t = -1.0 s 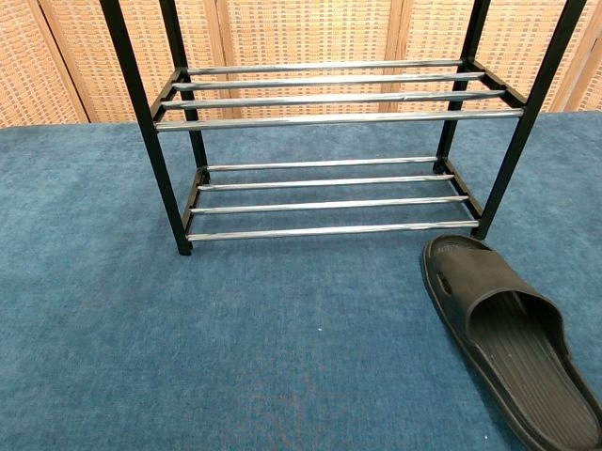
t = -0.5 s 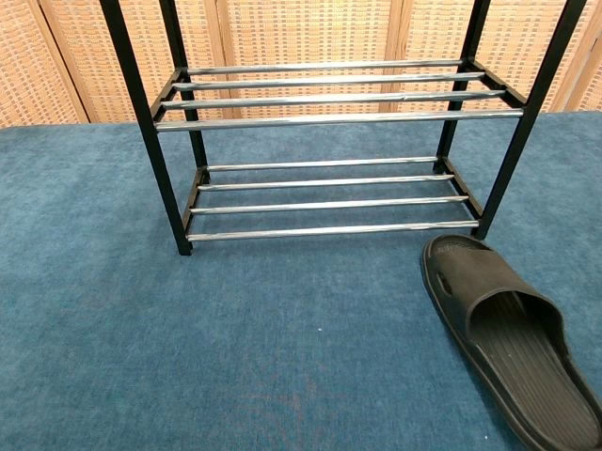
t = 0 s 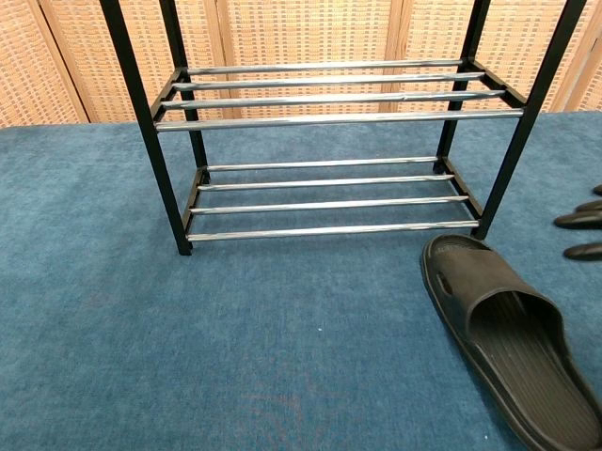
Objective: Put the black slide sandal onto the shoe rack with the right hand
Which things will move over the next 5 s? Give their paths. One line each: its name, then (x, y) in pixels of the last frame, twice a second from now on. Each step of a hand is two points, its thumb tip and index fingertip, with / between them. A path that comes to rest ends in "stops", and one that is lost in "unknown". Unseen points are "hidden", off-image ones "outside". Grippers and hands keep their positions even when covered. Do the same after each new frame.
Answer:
black slide sandal: (513, 336) (513, 336) (513, 336) (506, 336) (501, 339) (511, 342) (540, 305) (573, 241) (558, 174) (493, 136) (440, 74)
right robot hand: (600, 315)/(565, 253) (600, 393)/(503, 336) (600, 414)/(480, 365) (588, 412)/(442, 369) (575, 413)/(439, 386) (582, 419)/(464, 395) (600, 404)/(500, 373) (600, 363)/(545, 333) (600, 289)/(525, 262) (585, 224)/(450, 209) (510, 137)/(393, 134)

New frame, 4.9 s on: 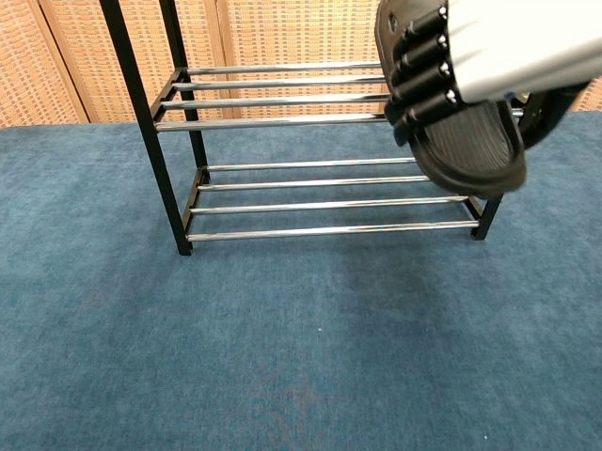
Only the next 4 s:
black slide sandal: (446, 78) (419, 59) (408, 49) (405, 47) (398, 62) (391, 78) stops
right robot hand: (518, 142)/(399, 141) (477, 117)/(368, 106) (459, 102)/(357, 86) (454, 95)/(355, 77) (455, 95)/(345, 74) (467, 96)/(335, 68) (495, 90)/(352, 47) (582, 93)/(480, 44) outside

